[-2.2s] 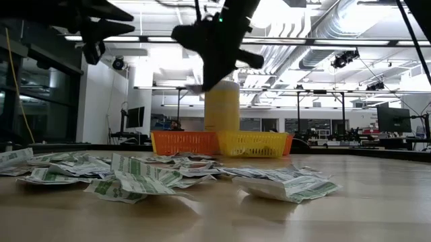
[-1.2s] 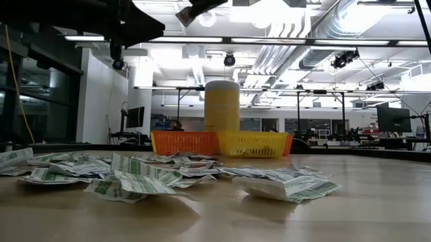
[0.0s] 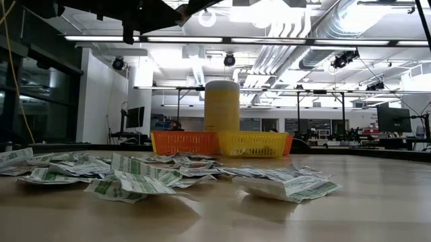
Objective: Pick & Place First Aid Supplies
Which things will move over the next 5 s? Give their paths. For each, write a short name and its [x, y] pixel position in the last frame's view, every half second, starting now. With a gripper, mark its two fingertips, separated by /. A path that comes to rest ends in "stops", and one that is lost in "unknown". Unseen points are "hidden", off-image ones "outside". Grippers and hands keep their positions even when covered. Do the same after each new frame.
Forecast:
small bandage packet: [183, 15] [182, 17] [180, 25] [175, 61] [169, 89] [171, 108] [174, 126] hidden hidden hidden hidden
robot's left gripper: [179, 21]/[182, 16] [180, 18]/[180, 18] [179, 22]/[179, 22] [175, 68]/[175, 68] [164, 91]/[164, 91] [173, 107]/[173, 107] [171, 128]/[171, 128] [169, 128]/[170, 127] [163, 92]/[165, 90] [145, 77]/[146, 73] [119, 75]/[119, 69]
robot's right gripper: [189, 13]/[189, 13] [188, 13]/[188, 13] [180, 16]/[187, 17] [216, 24]/[227, 27] [237, 38]/[246, 39] [240, 40]/[251, 41] [242, 41]/[252, 43] [242, 41]/[252, 43] [236, 41]/[244, 44] [213, 59]/[217, 64] [215, 100]/[211, 102]

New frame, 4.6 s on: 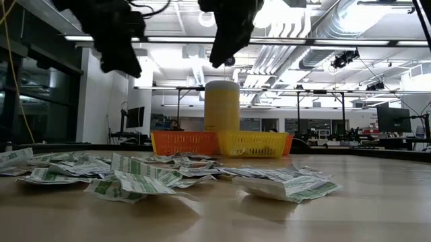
small white first aid packet: [198, 158] [198, 158] [198, 158] [199, 158] [199, 158] [204, 154] [215, 142] [226, 130] [243, 83] [249, 70] [249, 93]
robot's left gripper: [139, 77]/[140, 72] [116, 76]/[116, 70] [114, 75]/[114, 70] [113, 76]/[113, 70] [113, 76]/[113, 71] [110, 79]/[109, 73] [110, 79]/[109, 73] [116, 74]/[116, 68] [144, 40]/[144, 33] [156, 23]/[158, 16] [162, 27]/[163, 21]
robot's right gripper: [212, 63]/[215, 67] [211, 111]/[206, 112] [207, 147]/[208, 144] [199, 151]/[207, 150] [194, 157]/[207, 157] [197, 168]/[211, 167] [222, 175]/[231, 173] [228, 157]/[229, 157] [241, 81]/[241, 81] [248, 65]/[248, 65] [248, 93]/[248, 93]

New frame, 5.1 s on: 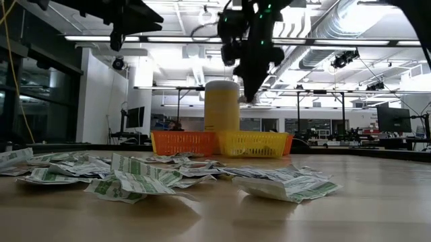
small white first aid packet: [249, 99] [254, 114] hidden hidden hidden hidden hidden hidden hidden hidden hidden
small white first aid packet: [187, 156] [187, 156] [187, 156] [187, 156] [187, 156] [187, 156] [187, 156] [187, 156] [187, 153] [187, 150] [198, 118]
robot's left gripper: [162, 27]/[163, 20] [160, 42]/[161, 35] [158, 41]/[159, 34] [144, 48]/[143, 39] [121, 42]/[119, 34] [108, 34]/[105, 26] [103, 36]/[100, 28] [102, 37]/[99, 29] [102, 37]/[99, 29] [103, 36]/[100, 27] [107, 14]/[104, 5]
robot's right gripper: [249, 101]/[248, 101] [258, 117]/[257, 117] [247, 114]/[247, 116] [195, 98]/[197, 98] [184, 130]/[187, 127] [184, 143]/[189, 139] [185, 147]/[191, 142] [185, 157]/[190, 152] [188, 158]/[194, 155] [189, 160]/[190, 160] [198, 119]/[198, 119]

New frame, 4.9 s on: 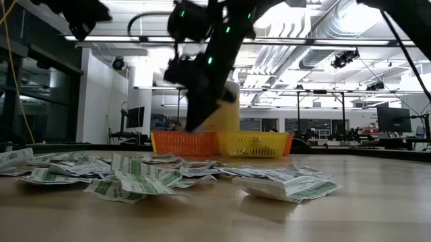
small white first aid packet: [191, 130] [226, 73] [234, 84] hidden hidden hidden hidden hidden hidden hidden hidden
robot's left gripper: [111, 19]/[108, 11] [109, 11]/[106, 1] [123, 11]/[121, 2] [139, 17]/[139, 9] [149, 44]/[151, 37] [151, 78]/[154, 74] [141, 81]/[143, 77] [140, 99]/[142, 95] [142, 139]/[148, 136] [145, 143]/[155, 137] [143, 163]/[159, 155]
robot's right gripper: [191, 131]/[191, 131] [229, 74]/[229, 74] [236, 84]/[236, 84] [248, 119]/[248, 119] [250, 127]/[249, 127] [244, 115]/[243, 116] [215, 95]/[219, 102] [221, 98]/[228, 106] [222, 100]/[230, 108] [225, 100]/[231, 107] [227, 101]/[233, 108]

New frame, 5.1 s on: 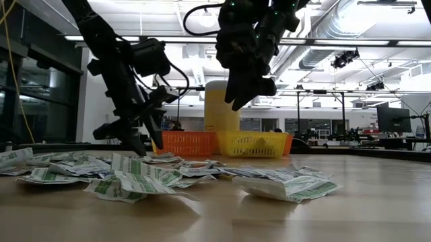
robot's left gripper: [144, 163]/[160, 155] [146, 163]/[162, 154] [149, 162]/[164, 153] [149, 162]/[163, 153] [150, 161]/[165, 150] [150, 161]/[165, 150] [151, 160]/[165, 149] [151, 160]/[165, 149] [151, 160]/[165, 149] [153, 159]/[167, 147] [159, 156]/[174, 143]
robot's right gripper: [228, 101]/[234, 108] [230, 102]/[236, 109] [219, 97]/[224, 102] [205, 97]/[205, 97] [184, 118]/[184, 118] [176, 139]/[176, 139] [175, 145]/[175, 145] [172, 146]/[172, 146] [177, 148]/[177, 148] [175, 157]/[175, 157] [170, 155]/[170, 155]

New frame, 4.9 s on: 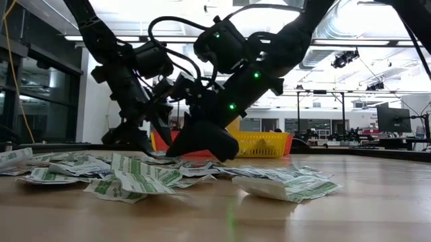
white and green bandage packet: [164, 157] [167, 154] [170, 152] [183, 123] [205, 77] [228, 85] [242, 107] hidden hidden hidden hidden
robot's left gripper: [157, 157]/[171, 145] [163, 152]/[171, 145] [167, 148]/[167, 147] [175, 131]/[175, 131] [201, 75]/[201, 74] [224, 86]/[224, 86] [240, 107]/[240, 107] [237, 115]/[241, 112] [213, 107]/[221, 103] [159, 110]/[164, 108] [119, 128]/[118, 124]
robot's right gripper: [169, 154]/[169, 154] [172, 159]/[172, 159] [172, 156]/[172, 156] [205, 95]/[205, 95] [259, 58]/[259, 58] [301, 59]/[301, 59] [321, 51]/[321, 51] [335, 46]/[336, 46] [334, 45]/[334, 45] [328, 42]/[328, 42] [322, 45]/[322, 45]

